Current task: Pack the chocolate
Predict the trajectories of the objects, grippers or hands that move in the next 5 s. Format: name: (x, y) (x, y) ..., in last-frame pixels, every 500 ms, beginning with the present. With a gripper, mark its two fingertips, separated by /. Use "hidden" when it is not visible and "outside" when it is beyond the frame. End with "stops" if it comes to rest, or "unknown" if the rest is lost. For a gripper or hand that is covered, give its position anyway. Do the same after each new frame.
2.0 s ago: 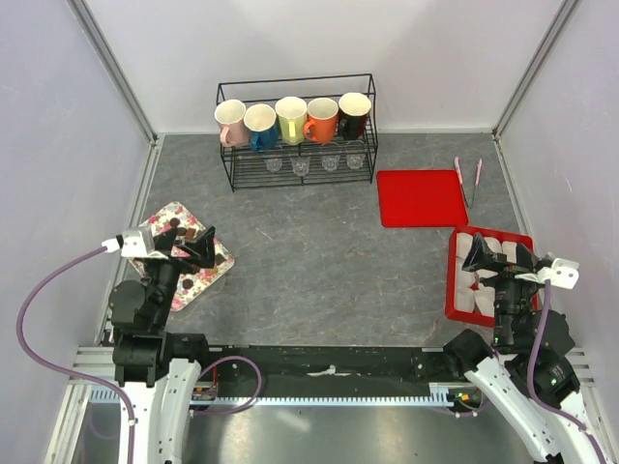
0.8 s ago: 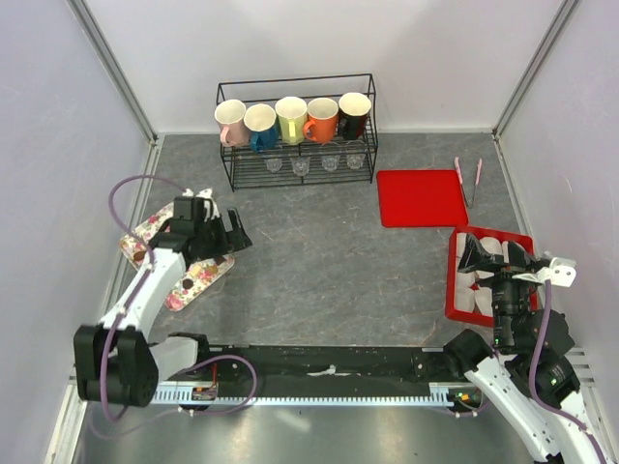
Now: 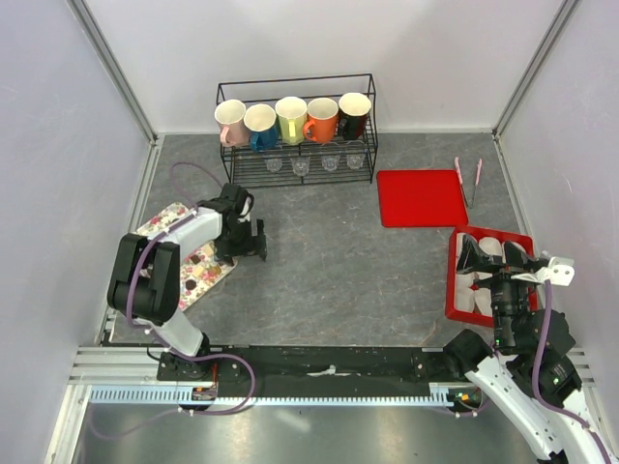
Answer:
floral tray: (180, 256) (236, 263) (254, 256) stops
red box with paper cups: (490, 279) (490, 279) (490, 279) (490, 279) (490, 279) (477, 280) (459, 280) (415, 279) (388, 278) stops
round dark chocolate: (191, 284) (261, 279) (290, 267) stops
rectangular white chocolate: (198, 271) (261, 263) (286, 252) stops
robot's left gripper: (235, 264)/(264, 260) (293, 243)/(320, 240) (319, 216)/(345, 213) (276, 176)/(307, 179) (226, 214)/(260, 220) (220, 217)/(255, 223) stops
robot's right gripper: (465, 233)/(503, 238) (466, 234)/(503, 239) (467, 234)/(505, 239) (433, 208)/(474, 213) (434, 225)/(469, 235) (431, 248)/(461, 261) (390, 268)/(421, 276) (346, 267)/(376, 273) (326, 252)/(358, 251) (414, 180)/(444, 191) (472, 177)/(486, 184)

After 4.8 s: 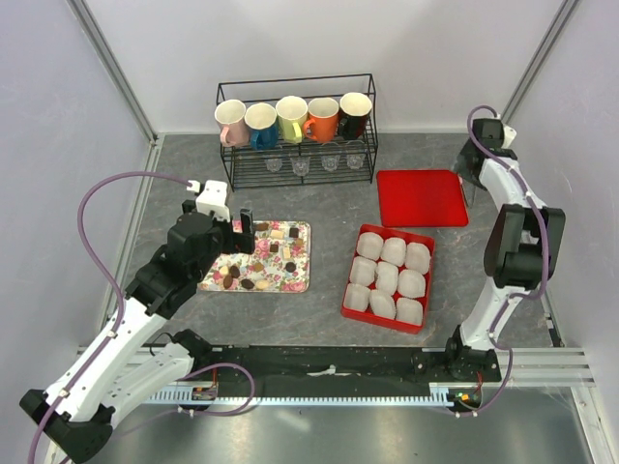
pink-tipped tongs: (468, 182) (468, 182) (471, 180) (482, 168) (431, 178) (377, 192) (352, 210) (327, 228) (312, 238) (306, 240) (301, 243)
robot's left gripper: (218, 219)/(253, 225) (217, 218)/(251, 223) (218, 219)/(252, 223) (218, 219)/(253, 224) (226, 221)/(258, 224) (261, 219)/(288, 219) (293, 218)/(316, 214) (305, 225)/(326, 218) (304, 226)/(319, 219) (305, 230)/(310, 226) (301, 232)/(305, 227)
robot's right gripper: (460, 173)/(478, 183) (476, 191)/(484, 195) (477, 194)/(477, 195) (485, 186)/(485, 186) (440, 174)/(440, 174) (383, 213)/(383, 213) (339, 244)/(339, 244) (326, 250)/(326, 250) (320, 254)/(320, 254) (312, 256)/(319, 253) (306, 260)/(329, 242)

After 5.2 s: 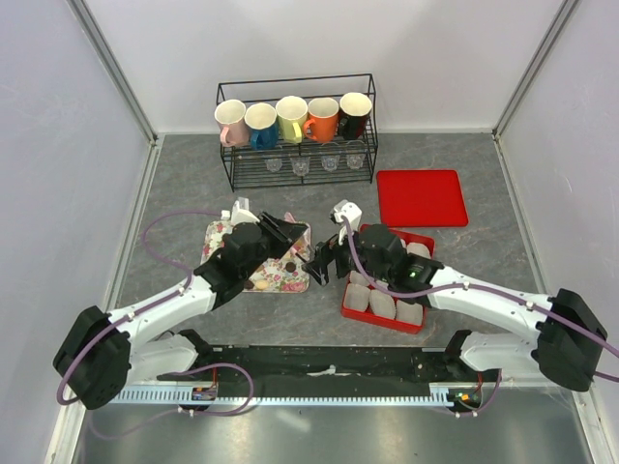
pink-tipped tongs: (299, 244) (299, 244) (300, 244) (303, 244) (305, 245) (306, 248) (308, 251) stops
robot's left gripper: (301, 230)/(304, 226) (301, 228)/(305, 223) (301, 227)/(305, 222) (301, 228)/(304, 223) (263, 226)/(281, 213) (198, 202)/(232, 194) (226, 232)/(252, 222) (276, 246)/(290, 230) (290, 248)/(299, 234) (296, 240)/(300, 233) (301, 239)/(303, 234)
robot's right gripper: (303, 266)/(325, 247) (296, 267)/(313, 251) (295, 261)/(307, 250) (297, 260)/(304, 252) (307, 260)/(313, 255) (314, 271)/(319, 266) (316, 275)/(322, 269) (311, 264)/(317, 259) stops

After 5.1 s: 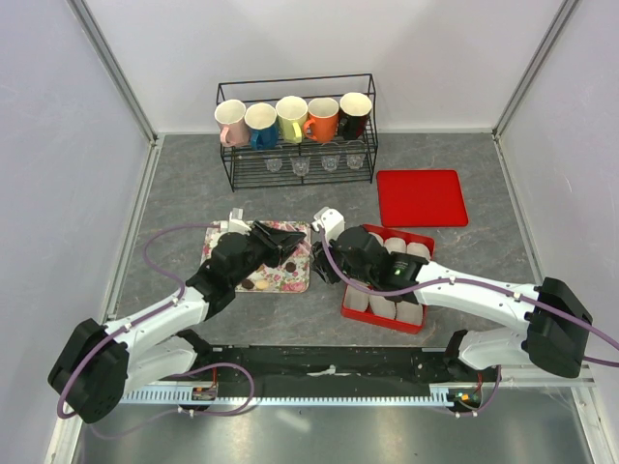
pink-tipped tongs: (311, 253) (312, 248) (311, 253) (307, 261) (309, 254) (312, 257) (306, 270) (307, 275) (307, 275) (307, 274) (310, 269)
robot's left gripper: (302, 238)/(303, 234) (301, 239)/(303, 235) (302, 240)/(303, 236) (302, 243)/(304, 236) (290, 248)/(297, 228) (226, 227)/(246, 213) (193, 212)/(226, 204) (184, 218)/(216, 210) stops
robot's right gripper: (311, 265)/(316, 260) (310, 267)/(320, 257) (309, 268)/(317, 260) (304, 271)/(310, 264) (307, 264)/(312, 258) (318, 272)/(323, 266) (318, 284)/(324, 276) (315, 288)/(322, 279) (316, 290)/(322, 281) (318, 288)/(323, 281) (318, 280)/(324, 273)

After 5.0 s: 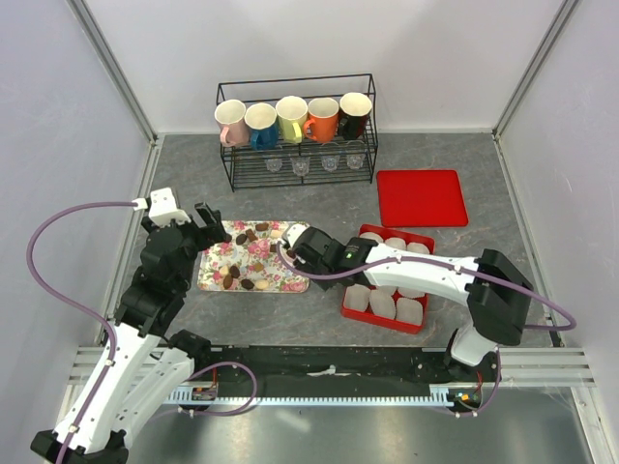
pink-tipped tongs: (310, 269) (331, 249) (364, 246) (381, 252) (383, 256) (385, 259) (385, 260) (384, 255) (355, 249) (322, 251) (303, 261)
round dark chocolate: (291, 254) hidden hidden hidden hidden hidden hidden (369, 247) hidden hidden hidden
robot's right gripper: (318, 279)/(324, 272) (331, 257)/(337, 251) (371, 254)/(379, 250) (381, 264)/(389, 261) (382, 271)/(390, 269) (382, 272)/(390, 269) (380, 273)/(391, 270) (382, 268)/(392, 264) (362, 251)/(372, 246) (322, 266)/(330, 260) (308, 278)/(316, 272)

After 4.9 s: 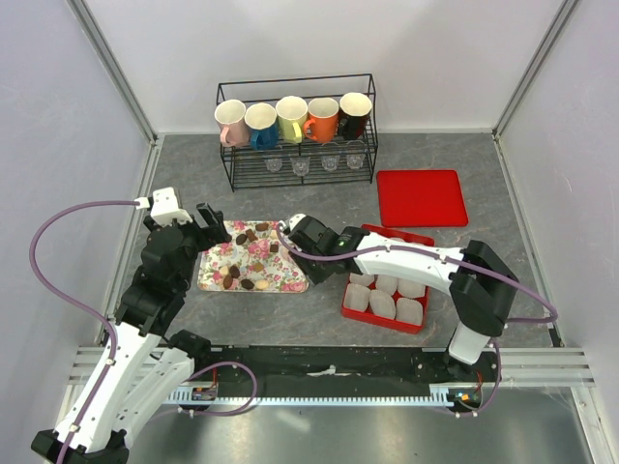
pink-tipped tongs: (304, 260) (300, 263) (296, 264) (295, 264) (298, 261) (305, 263) (319, 257) (378, 251) (396, 256) (399, 260) (399, 261)
rectangular white chocolate: (286, 252) hidden hidden hidden hidden hidden hidden (358, 229) hidden hidden hidden
robot's right gripper: (309, 278)/(317, 271) (306, 280)/(314, 273) (303, 281)/(311, 274) (306, 280)/(313, 274) (309, 272)/(315, 266) (313, 275)/(319, 269) (328, 264)/(335, 259) (379, 255)/(387, 253) (398, 268)/(406, 266) (399, 273)/(408, 272) (398, 273)/(406, 272)

